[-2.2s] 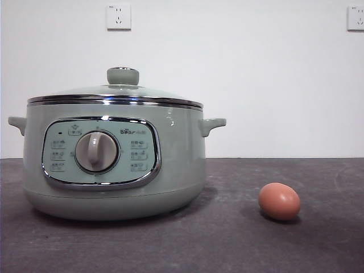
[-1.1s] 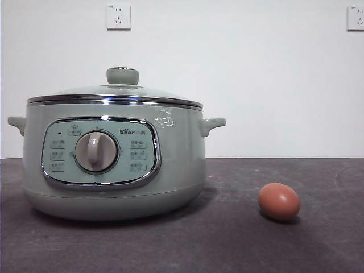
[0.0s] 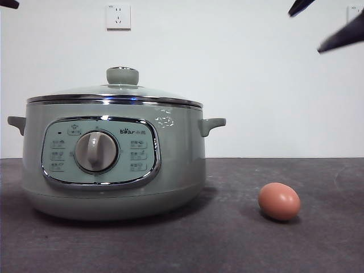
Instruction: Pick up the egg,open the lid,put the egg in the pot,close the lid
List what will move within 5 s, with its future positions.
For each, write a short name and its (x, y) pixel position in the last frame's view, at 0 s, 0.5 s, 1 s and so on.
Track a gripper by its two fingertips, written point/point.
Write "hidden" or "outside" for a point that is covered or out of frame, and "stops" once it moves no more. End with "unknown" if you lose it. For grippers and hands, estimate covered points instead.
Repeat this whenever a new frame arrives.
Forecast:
brown egg: (279, 201) (279, 201) (280, 201) (290, 169) (315, 105) (333, 88) (300, 58) (211, 45) hidden hidden hidden
glass pot lid with knob: (115, 92) (115, 92) (115, 92) (115, 92) (115, 92) (115, 92) (102, 57) hidden hidden hidden hidden
left gripper: (18, 6)/(45, 0) outside outside outside (83, 32)/(113, 29) (113, 81)/(144, 79) (99, 41)/(129, 40) outside outside outside outside
right gripper: (290, 15)/(319, 51) (264, 115)/(317, 127) (255, 204)/(302, 203) (265, 169)/(305, 164) (287, 104)/(331, 99) (304, 88)/(350, 82) (275, 55)/(319, 55) (191, 40)/(228, 46) (115, 102)/(148, 109) (99, 149)/(135, 155) outside

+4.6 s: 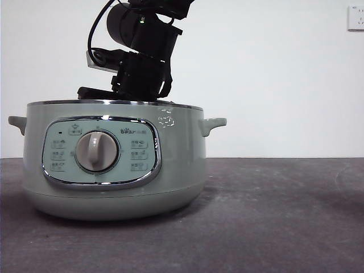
glass pot lid with knob: hidden (51, 1) (81, 36) (106, 77) (113, 88) stops
left gripper: outside outside (98, 40)/(127, 40) (104, 65)/(134, 65) (111, 79)/(141, 80) (112, 80)/(143, 82) (114, 70)/(148, 69) outside outside (37, 10)/(66, 0) (34, 11)/(63, 0)
right gripper: (100, 151)/(136, 157) outside outside outside outside outside outside outside outside (276, 0)/(302, 6) (276, 0)/(302, 5)

